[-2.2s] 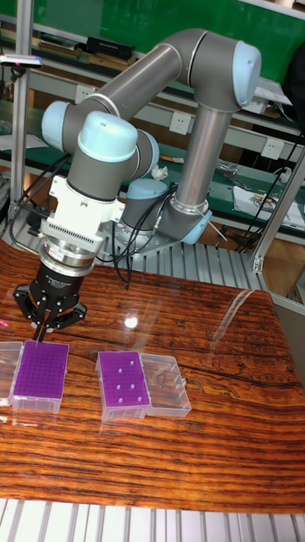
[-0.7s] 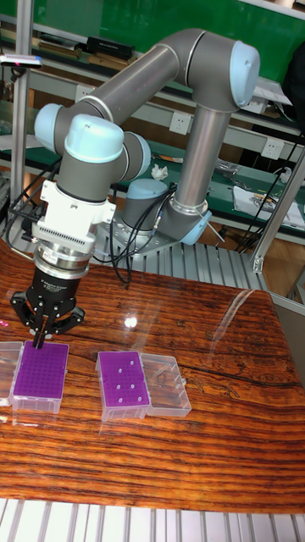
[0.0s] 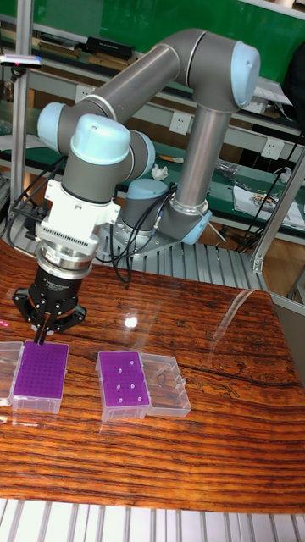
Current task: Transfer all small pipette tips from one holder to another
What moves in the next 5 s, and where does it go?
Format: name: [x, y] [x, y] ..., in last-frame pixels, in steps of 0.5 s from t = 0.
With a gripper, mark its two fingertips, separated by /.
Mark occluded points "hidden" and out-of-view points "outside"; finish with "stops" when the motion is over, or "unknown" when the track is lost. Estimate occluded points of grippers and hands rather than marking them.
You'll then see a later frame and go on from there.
clear pipette tip: [39, 341] [39, 341] [39, 343] [41, 348] [42, 353] [40, 355] [37, 357] [36, 358] [36, 359] [36, 361] [35, 363]
black two-finger gripper: [36, 342]/[41, 344] [36, 340]/[42, 342] [37, 340]/[43, 342] [38, 346]/[44, 348] [40, 351]/[46, 353] [37, 353]/[43, 355] [34, 355]/[40, 356] [34, 357]/[40, 358] [33, 358]/[40, 359] [33, 360]/[39, 361] [32, 362]/[38, 363]

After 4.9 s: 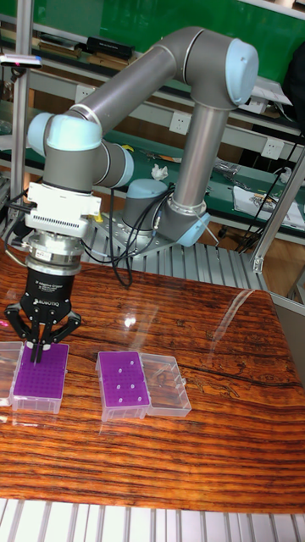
black two-finger gripper: [32, 362]/[38, 362] [32, 363]/[38, 364] [32, 364]/[38, 365] [33, 365]/[39, 366] [33, 364]/[40, 365] [33, 363]/[43, 364] [34, 359]/[43, 360] [35, 354]/[43, 355] [41, 350]/[52, 351] [50, 347]/[62, 349] [64, 348]/[77, 352]

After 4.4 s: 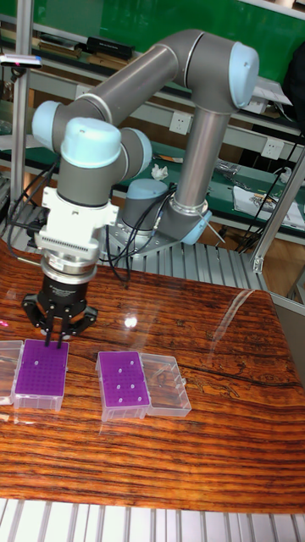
black two-finger gripper: [47, 346]/[59, 348] [61, 348]/[74, 351] [75, 350]/[89, 354] [88, 353]/[102, 358] [100, 356]/[114, 362] [108, 359]/[121, 365] [110, 364]/[123, 370] [112, 369]/[124, 375] [113, 371]/[125, 377] stops

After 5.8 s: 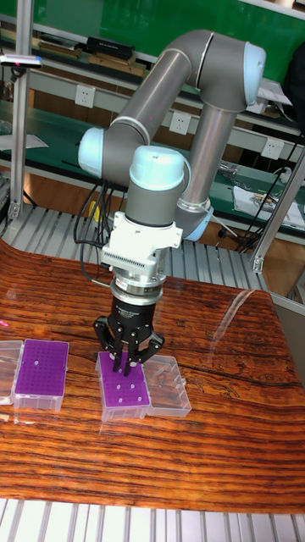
clear pipette tip: [120, 371] [120, 371] [120, 372] [120, 372] [119, 372] [119, 372] [115, 372] [109, 371] [108, 370] [106, 369] [104, 367]
purple tip holder with clear lid: [142, 385] [142, 385] [142, 385] [142, 385] [142, 385] [142, 385] [138, 385] [132, 385] [130, 384] [127, 384] [125, 383]
black two-finger gripper: [115, 371]/[126, 376] [115, 372]/[125, 376] [116, 372]/[123, 376] [117, 373]/[122, 376] [117, 373]/[122, 376] [117, 373]/[122, 376] [113, 371]/[118, 375] [107, 370]/[112, 374] [106, 369]/[110, 373] [104, 367]/[109, 371] [102, 365]/[107, 369]

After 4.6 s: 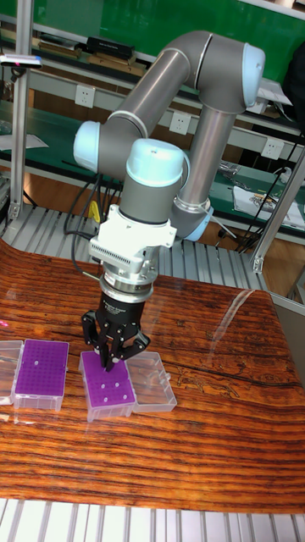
clear pipette tip: [105, 369] [103, 366] [97, 362] [89, 357] [81, 353] [68, 348] [55, 342] [54, 342] [52, 341] [53, 342] [57, 343]
black two-finger gripper: [104, 367]/[108, 371] [102, 364]/[106, 369] [96, 360]/[100, 364] [88, 355]/[93, 360] [80, 351]/[85, 355] [68, 346]/[72, 350] [55, 340]/[60, 344] [53, 340]/[58, 344] [51, 339]/[56, 343] [52, 339]/[58, 343] [57, 340]/[62, 344]

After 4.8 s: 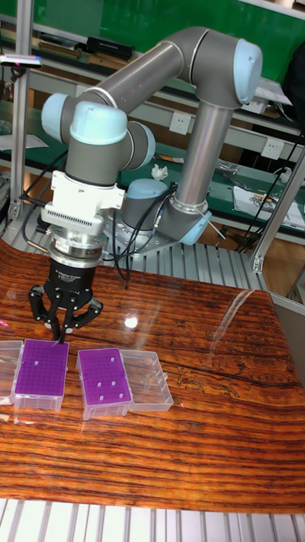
clear pipette tip: [56, 342] [58, 344] [60, 345] [60, 346] [58, 346] [58, 345] [59, 344] [66, 343] [73, 341] [76, 340] [77, 340]
black two-finger gripper: [56, 340]/[61, 343] [58, 341]/[63, 345] [60, 342]/[65, 346] [60, 343]/[65, 346] [58, 344]/[63, 347] [58, 343]/[62, 347] [60, 343]/[64, 347] [68, 342]/[72, 346] [76, 341]/[80, 346] [79, 341]/[83, 345] [80, 340]/[83, 345]

